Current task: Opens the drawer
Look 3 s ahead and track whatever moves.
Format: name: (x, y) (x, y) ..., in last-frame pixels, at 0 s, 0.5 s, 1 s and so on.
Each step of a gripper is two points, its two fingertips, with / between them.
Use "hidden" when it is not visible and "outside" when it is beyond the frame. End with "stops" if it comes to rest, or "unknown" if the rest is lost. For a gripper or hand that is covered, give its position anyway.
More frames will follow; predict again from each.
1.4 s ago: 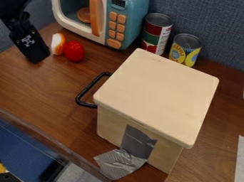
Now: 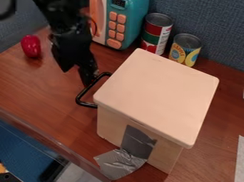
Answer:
wooden drawer with red front: (144, 105) (141, 104) (138, 103) (134, 101) (117, 92) (102, 85) (97, 84)
black robot gripper: (88, 87)/(93, 82) (84, 87)/(89, 83) (80, 88)/(85, 83) (77, 88)/(81, 84) (61, 79)/(66, 75) (46, 75)/(51, 71) (43, 75)/(48, 70)

